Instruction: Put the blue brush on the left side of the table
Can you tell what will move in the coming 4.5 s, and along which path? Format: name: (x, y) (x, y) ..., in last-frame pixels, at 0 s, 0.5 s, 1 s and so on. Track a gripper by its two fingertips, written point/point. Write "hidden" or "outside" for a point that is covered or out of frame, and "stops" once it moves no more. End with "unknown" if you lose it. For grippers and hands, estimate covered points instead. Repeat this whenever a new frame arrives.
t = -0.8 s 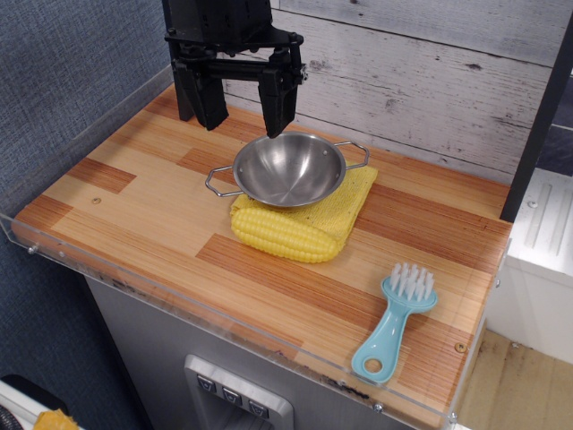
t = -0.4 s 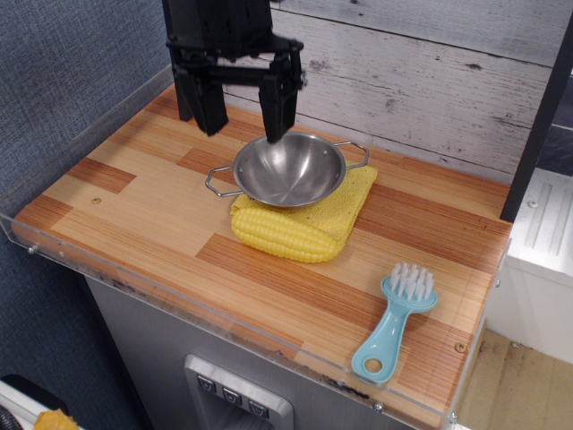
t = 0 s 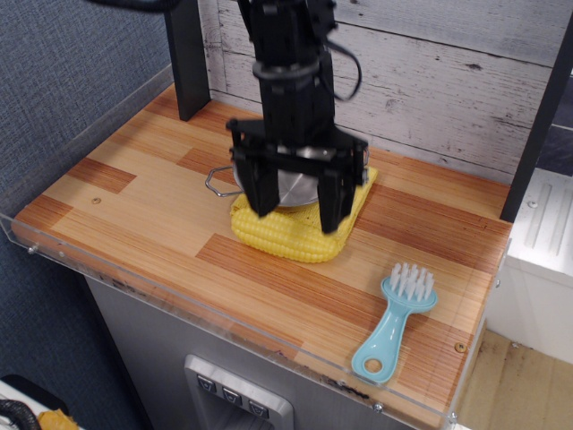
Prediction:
blue brush: (395, 323) (395, 323) (395, 323) (395, 323) (396, 316) (329, 182) (223, 54) (181, 82) (173, 127) (164, 149)
black robot gripper: (263, 214)/(329, 232) (307, 278)/(377, 307) (333, 314)/(402, 348) (356, 332)/(411, 363) (366, 328)/(404, 351) (301, 196)/(331, 208) (198, 64)/(226, 70) (160, 89)/(185, 96) (154, 134)/(178, 141) (145, 157)/(170, 165)

